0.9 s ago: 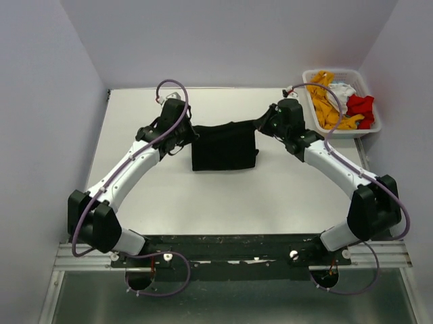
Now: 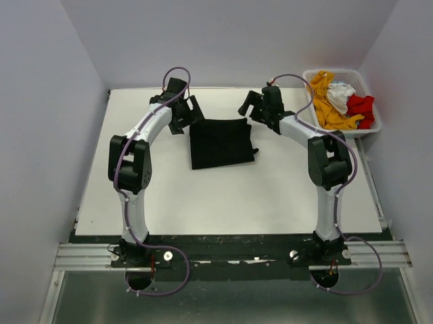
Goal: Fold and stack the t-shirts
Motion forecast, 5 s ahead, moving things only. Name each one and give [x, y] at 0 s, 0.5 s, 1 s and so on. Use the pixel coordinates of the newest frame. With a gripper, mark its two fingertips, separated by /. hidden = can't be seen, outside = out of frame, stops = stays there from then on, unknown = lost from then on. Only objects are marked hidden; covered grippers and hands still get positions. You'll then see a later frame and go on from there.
black t-shirt: [222, 144] [222, 144] [223, 143] [223, 143] [223, 143] [224, 144] [227, 147] [224, 146] [212, 139] [183, 125] [159, 114]
robot's left gripper: [184, 132]/[203, 123] [200, 126]/[217, 116] [199, 132]/[214, 120] [194, 132]/[212, 121] [197, 147]/[216, 137] [204, 156]/[222, 146] [193, 153]/[212, 144] [206, 151]/[207, 151] [189, 135]/[190, 134] [157, 114]/[158, 114] [134, 105]/[134, 105]
robot's right gripper: [239, 111]/[256, 117] [224, 117]/[237, 122] [222, 117]/[235, 123] [233, 116]/[248, 119] [227, 141]/[240, 144] [229, 145]/[242, 147] [236, 149]/[250, 151] [238, 150]/[253, 151] [242, 148]/[257, 148] [245, 149]/[261, 149] [249, 150]/[267, 151]

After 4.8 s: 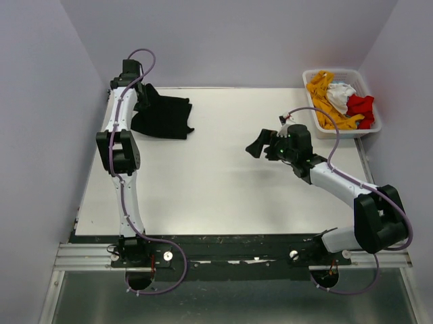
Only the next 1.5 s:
black t-shirt: [162, 116] [153, 110] [147, 108] [144, 108]
robot's left gripper: [140, 110]/[141, 110] [126, 102]/[127, 102] [106, 99]/[128, 96] [127, 91]/[154, 82]
robot's right gripper: [247, 148]/[264, 149] [255, 151]/[273, 154] [258, 153]/[277, 157] [269, 154]/[289, 161]

